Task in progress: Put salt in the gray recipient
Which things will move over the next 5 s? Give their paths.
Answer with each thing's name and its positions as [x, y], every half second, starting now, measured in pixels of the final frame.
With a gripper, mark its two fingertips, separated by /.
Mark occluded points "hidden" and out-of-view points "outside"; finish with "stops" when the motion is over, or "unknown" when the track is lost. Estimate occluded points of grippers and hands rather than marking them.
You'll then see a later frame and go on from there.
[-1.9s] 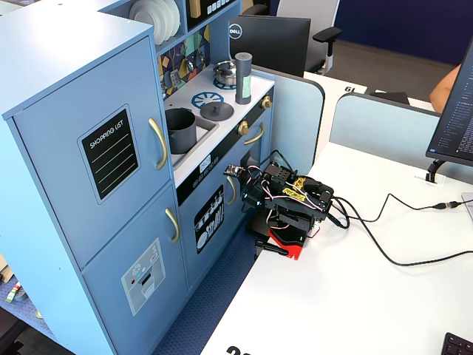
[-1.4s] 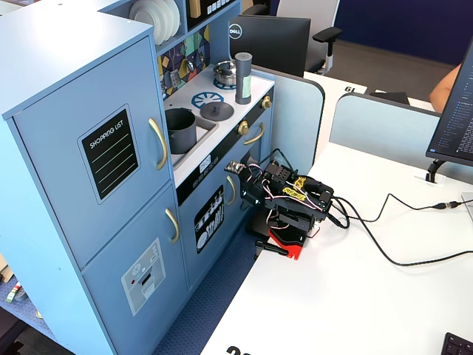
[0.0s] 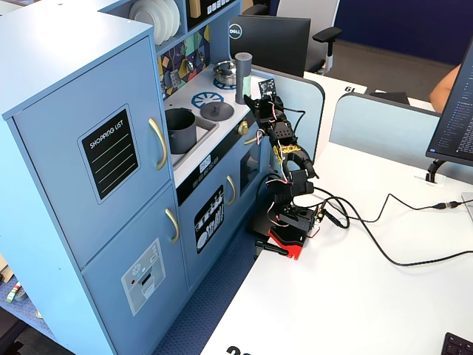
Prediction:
gray cylindrical salt shaker: [243, 78] [243, 78] [243, 78] [243, 78] [243, 78] [242, 77] [234, 69] [217, 58] [194, 68] [179, 79] [171, 85]
black robot gripper: [245, 95]/[258, 99] [239, 89]/[254, 92] [233, 83]/[251, 84] [232, 80]/[249, 81] [232, 78]/[249, 79] [231, 76]/[248, 77] [222, 66]/[240, 68] [204, 52]/[223, 59] [180, 60]/[199, 71] [167, 69]/[183, 84] [162, 74]/[174, 94]

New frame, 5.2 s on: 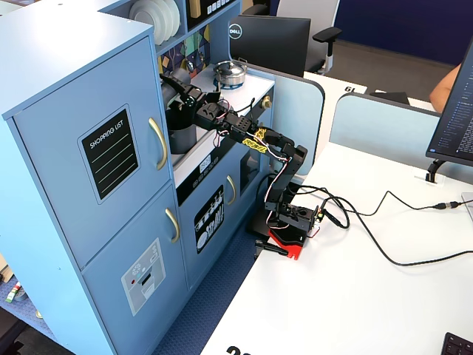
gray cylindrical salt shaker: [168, 88] [170, 92] [171, 90] [171, 93] [171, 96] [174, 102] [170, 93] [172, 99] [171, 95] [173, 84] [200, 69]
black robot gripper: [160, 75]/[170, 98] [163, 76]/[166, 101] [167, 73]/[165, 99] [168, 77]/[165, 102] [168, 81]/[165, 105] [171, 86]/[167, 110] [169, 77]/[163, 102] [170, 84]/[165, 108] [169, 79]/[164, 104] [166, 69]/[168, 95] [193, 55]/[200, 78]

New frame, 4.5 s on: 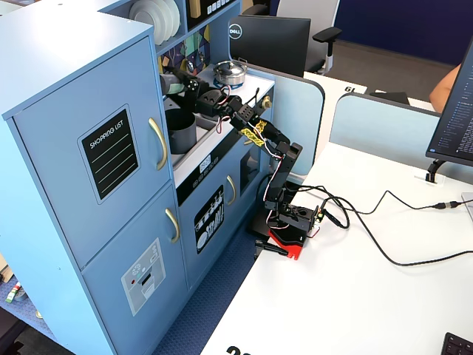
gray cylindrical salt shaker: [173, 84] [201, 69] [227, 65] [245, 66] [241, 75] [240, 77] [243, 78] [245, 78] stops
black robot gripper: [166, 68]/[169, 94] [194, 55]/[202, 78] [217, 56]/[230, 69] [233, 62]/[251, 66] [229, 73]/[247, 74] [228, 76]/[246, 76] [231, 77]/[249, 77] [234, 83]/[252, 83] [238, 89]/[255, 88] [242, 124]/[250, 127] [236, 178]/[240, 180]

